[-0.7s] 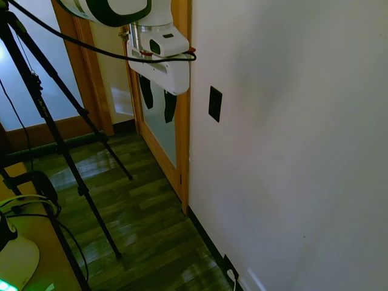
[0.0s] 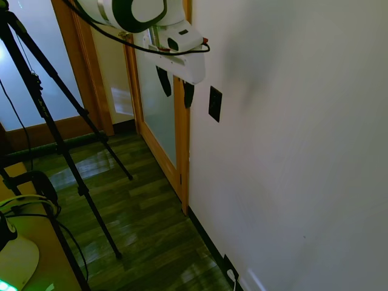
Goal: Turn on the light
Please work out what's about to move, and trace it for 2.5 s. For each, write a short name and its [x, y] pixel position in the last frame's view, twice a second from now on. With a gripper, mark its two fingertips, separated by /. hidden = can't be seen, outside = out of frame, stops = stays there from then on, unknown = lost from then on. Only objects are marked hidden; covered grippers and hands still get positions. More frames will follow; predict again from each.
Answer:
robot gripper: [169, 96]/[187, 107] [193, 104]/[208, 111] [206, 110]/[215, 114] [209, 109]/[213, 112] [204, 105]/[208, 107] [198, 102]/[201, 102]

